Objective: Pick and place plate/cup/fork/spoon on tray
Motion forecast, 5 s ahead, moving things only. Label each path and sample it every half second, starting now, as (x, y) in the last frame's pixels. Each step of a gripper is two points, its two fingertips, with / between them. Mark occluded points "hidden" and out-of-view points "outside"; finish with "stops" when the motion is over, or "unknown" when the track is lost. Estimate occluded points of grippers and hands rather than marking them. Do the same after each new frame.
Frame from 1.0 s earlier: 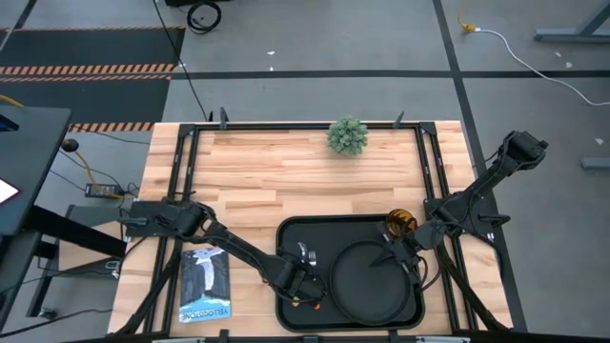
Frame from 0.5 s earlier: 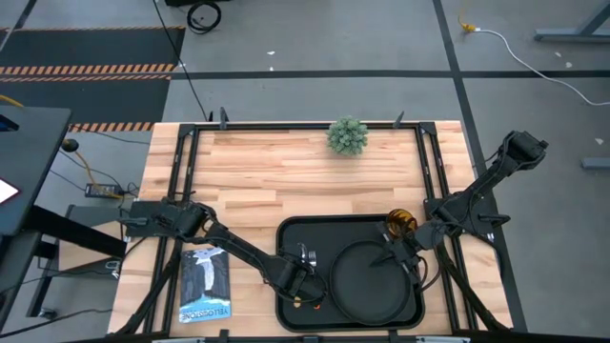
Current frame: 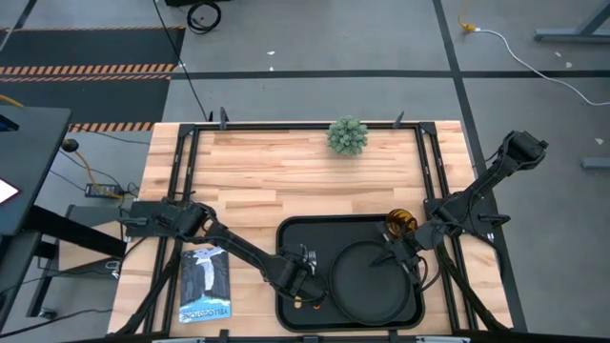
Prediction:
robot's left gripper: (297, 273)/(304, 273) (315, 251)/(320, 255) (340, 215)/(342, 221) (339, 212)/(339, 219) (328, 212)/(327, 218) (322, 221)/(321, 223) (305, 206)/(305, 207) (282, 198)/(282, 199) (260, 193)/(260, 194) (249, 195)/(249, 196) (244, 194)/(244, 195)
robot's right gripper: (371, 267)/(371, 267) (367, 262)/(367, 262) (353, 226)/(353, 226) (375, 187)/(375, 187) (380, 187)/(380, 187) (381, 187)/(381, 187) (381, 203)/(381, 203) (384, 205)/(384, 205) (385, 186)/(385, 186) stops

